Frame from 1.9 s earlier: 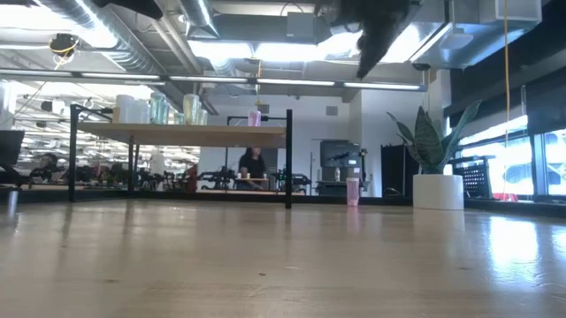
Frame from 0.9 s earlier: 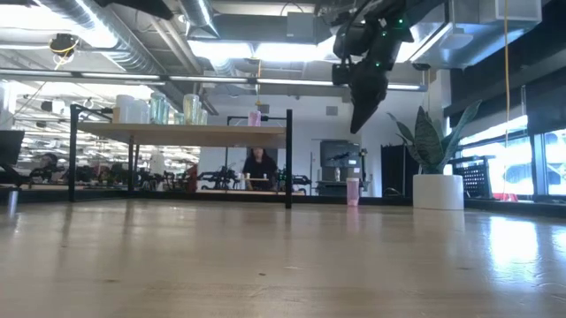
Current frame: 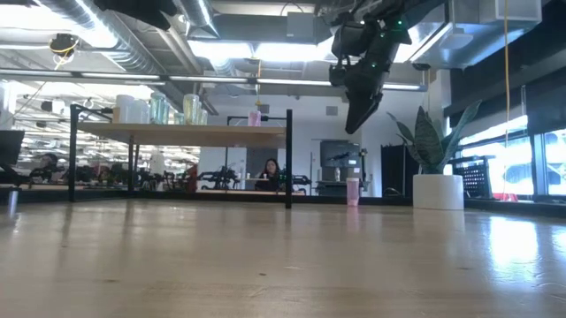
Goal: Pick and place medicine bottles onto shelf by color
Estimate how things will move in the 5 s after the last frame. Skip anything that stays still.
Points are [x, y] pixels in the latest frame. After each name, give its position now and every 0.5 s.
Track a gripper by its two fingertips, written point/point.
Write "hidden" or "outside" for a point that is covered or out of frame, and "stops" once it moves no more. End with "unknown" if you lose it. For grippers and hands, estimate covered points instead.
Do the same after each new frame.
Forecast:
pink medicine bottle: [353, 192] [353, 192] [353, 192] [353, 192] [353, 192] [353, 192] [353, 192] [354, 192] [354, 192] [355, 189] [356, 170]
robot's left gripper: [170, 28]/[177, 15] [169, 29]/[178, 14] [174, 38]/[186, 26] stops
robot's right gripper: [345, 134]/[347, 136] [348, 150]/[350, 151] [350, 151]/[351, 152] [343, 149]/[343, 149] [345, 156]/[348, 160] [342, 171]/[348, 172] [345, 177]/[351, 179] [345, 183]/[350, 184] [346, 191]/[350, 191] [348, 191]/[351, 191] [350, 169]/[352, 170]

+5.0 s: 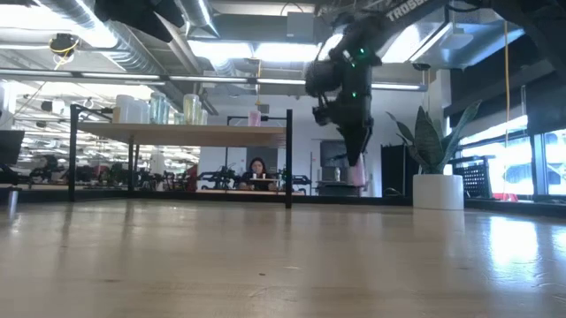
pink medicine bottle: [356, 170] [348, 136] [315, 81] [290, 71] [275, 90] [271, 102] [264, 96] [272, 98] [279, 142] [288, 180] [291, 191]
robot's left gripper: [173, 41]/[184, 28] [168, 45]/[179, 33] [167, 46]/[177, 35] [171, 54]/[184, 45] [174, 60]/[189, 54] [177, 65]/[193, 60] [198, 63]/[209, 60] [208, 60]/[215, 52] [182, 54]/[185, 36] [177, 47]/[185, 26] [178, 46]/[186, 27]
robot's right gripper: [350, 169]/[352, 170] [341, 133]/[342, 137] [310, 68]/[311, 74] [282, 63]/[284, 68] [271, 94]/[273, 97] [269, 101]/[271, 104] [259, 88]/[258, 91] [272, 86]/[268, 92] [268, 128]/[263, 133] [289, 186]/[284, 187] [284, 182]/[278, 183]

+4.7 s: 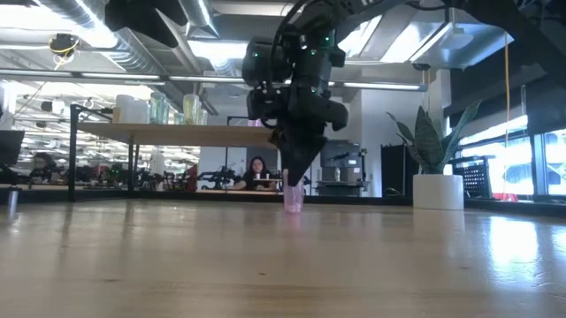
robot's left gripper: [178, 47]/[186, 27] [178, 46]/[186, 27] [176, 48]/[185, 28] [187, 46]/[191, 28] [213, 74]/[215, 61] [262, 117]/[261, 109] [285, 145]/[288, 141] [282, 175]/[285, 176] [289, 175]/[291, 176] stops
robot's right gripper: [291, 188]/[285, 189] [285, 182]/[277, 184] [291, 166]/[283, 171] [287, 98]/[283, 111] [308, 26]/[301, 44] outside outside stops

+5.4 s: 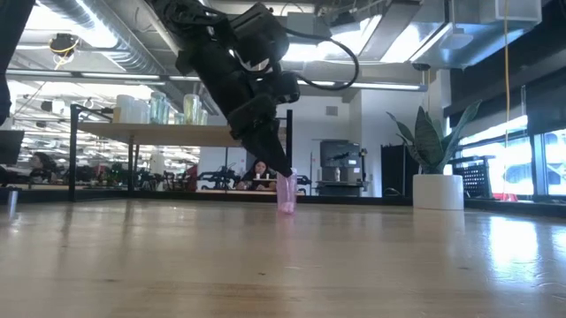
pink medicine bottle: [287, 191] [280, 126] [262, 79] [246, 90] [250, 109] [251, 112] stops
robot's left gripper: [288, 177]/[290, 177] [282, 118]/[285, 115] [258, 70]/[263, 65] [242, 81]/[248, 79] [247, 106]/[253, 104] [250, 105]/[256, 105] [252, 112]/[258, 111] [251, 111]/[258, 111] [250, 112]/[259, 111] [255, 90]/[263, 88] [259, 54]/[266, 51]

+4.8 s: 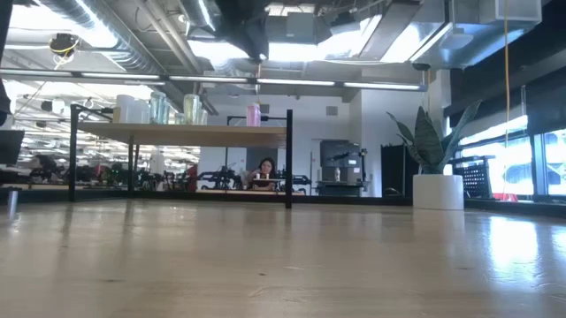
robot's left gripper: [260, 66]/[267, 62] [260, 40]/[268, 35] [262, 28]/[270, 21] [263, 18]/[274, 7] [264, 16]/[276, 5] [265, 8]/outside stops

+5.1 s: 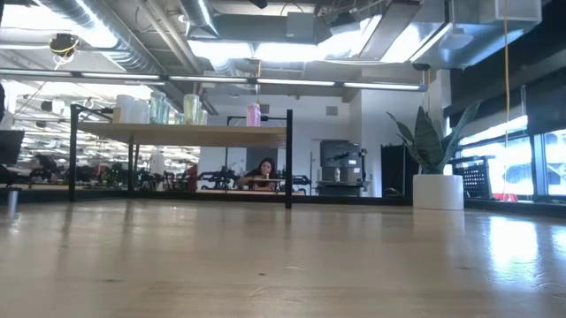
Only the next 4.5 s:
pink medicine bottle: hidden hidden hidden hidden hidden hidden hidden hidden [414, 182] [397, 186]
robot's left gripper: [266, 8]/outside [266, 8]/outside [266, 8]/outside [266, 8]/outside [265, 8]/outside [258, 13]/[264, 5] [241, 11]/[245, 3] [236, 5]/outside [227, 17]/[228, 11] [227, 17]/[228, 11]
robot's right gripper: outside outside outside outside outside outside outside [465, 62]/[498, 71] [428, 145]/[461, 147] [380, 179]/[411, 185]

